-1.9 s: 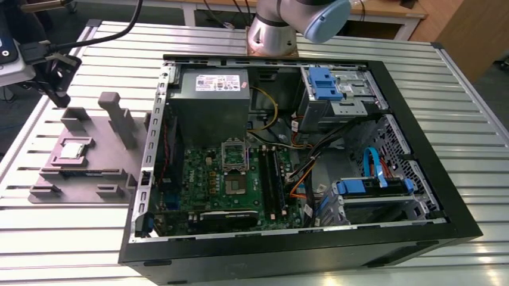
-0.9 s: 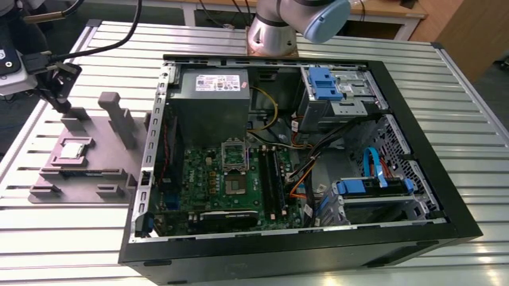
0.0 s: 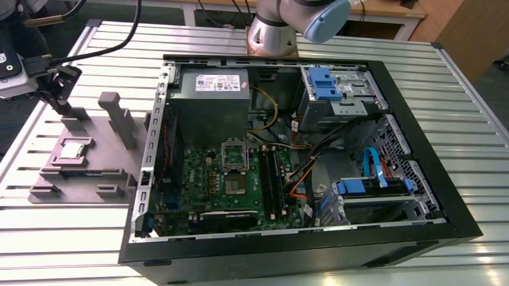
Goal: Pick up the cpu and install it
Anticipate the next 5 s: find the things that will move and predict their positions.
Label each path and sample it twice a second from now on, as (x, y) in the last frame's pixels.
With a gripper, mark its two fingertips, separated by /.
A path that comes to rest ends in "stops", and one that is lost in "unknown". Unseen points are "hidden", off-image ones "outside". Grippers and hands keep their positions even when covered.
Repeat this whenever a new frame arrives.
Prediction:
gripper: (68, 120)/(68, 120) (68, 121)/(68, 121) (68, 122)/(68, 122) (68, 122)/(68, 122) (68, 123)/(68, 123) (67, 125)/(66, 125) (65, 127)/(65, 127) (63, 130)/(63, 130) stops

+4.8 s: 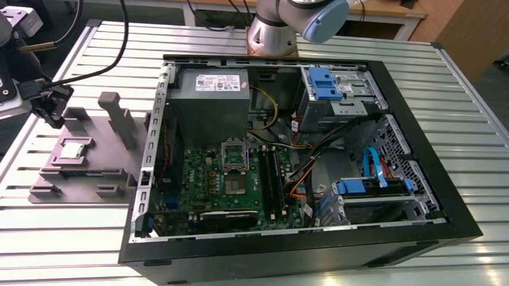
gripper: (63, 134)/(63, 134) (63, 134)/(63, 134) (63, 136)/(62, 136) (65, 138)/(65, 138) (66, 140)/(65, 140) (66, 141)/(66, 141) (66, 141)/(66, 141) (67, 142)/(66, 142) (67, 144)/(67, 144) (68, 146)/(67, 146) (69, 147)/(68, 147)

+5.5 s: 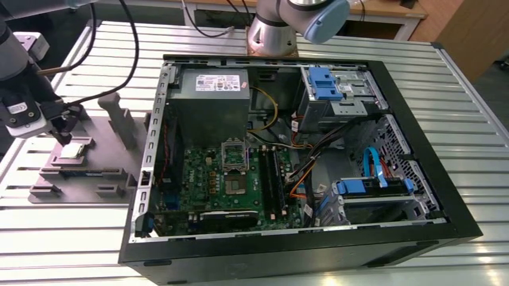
gripper: (70, 149)/(70, 149) (72, 150)/(71, 150) (72, 151)/(72, 151) (72, 151)/(72, 151) (72, 151)/(72, 151) (75, 151)/(70, 151) (80, 150)/(63, 151) (83, 150)/(60, 151) (85, 152)/(61, 153) stops

